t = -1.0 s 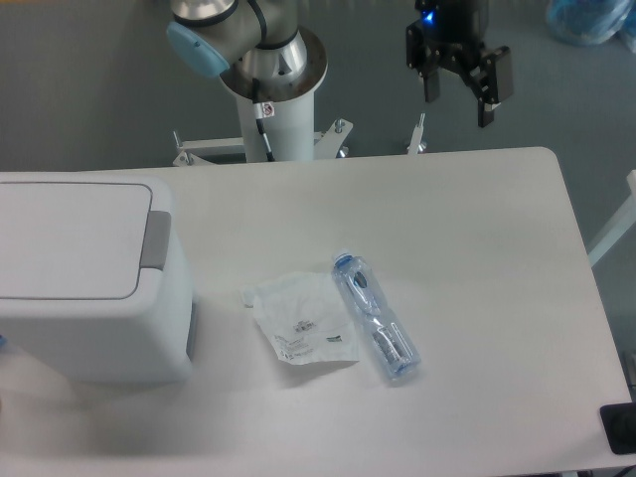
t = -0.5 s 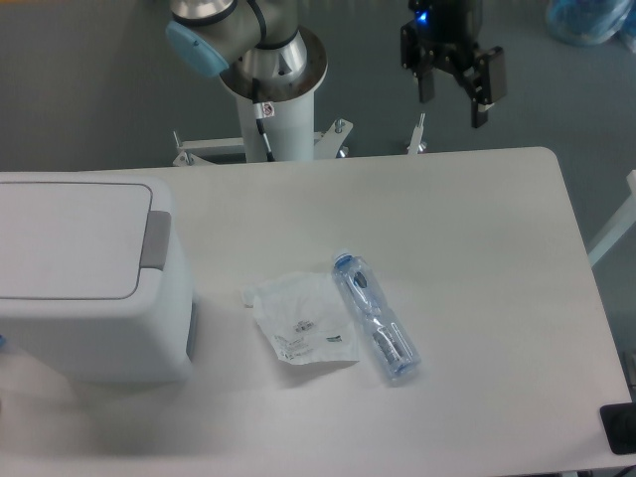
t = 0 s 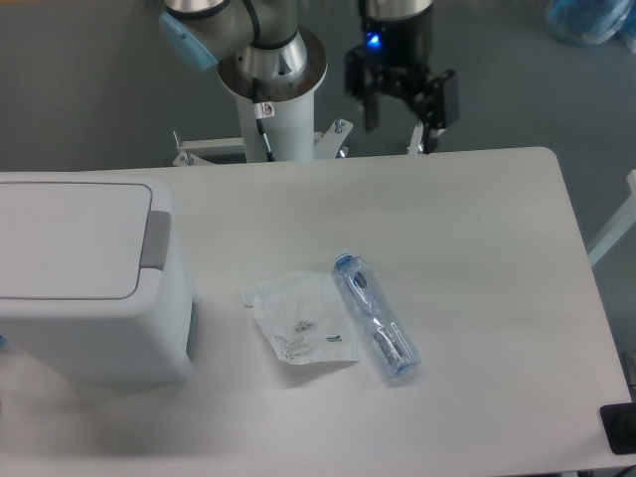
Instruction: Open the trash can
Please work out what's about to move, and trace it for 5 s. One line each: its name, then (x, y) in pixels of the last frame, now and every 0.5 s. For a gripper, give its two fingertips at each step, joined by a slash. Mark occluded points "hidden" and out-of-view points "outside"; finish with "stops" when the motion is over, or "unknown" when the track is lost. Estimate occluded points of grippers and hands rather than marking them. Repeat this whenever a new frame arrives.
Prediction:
gripper: (433, 146)/(379, 126) (359, 196)/(292, 180) (283, 236)/(207, 229) (253, 239)/(175, 228) (243, 249)/(167, 237) (238, 253)/(162, 240) (234, 256)/(159, 243) stops

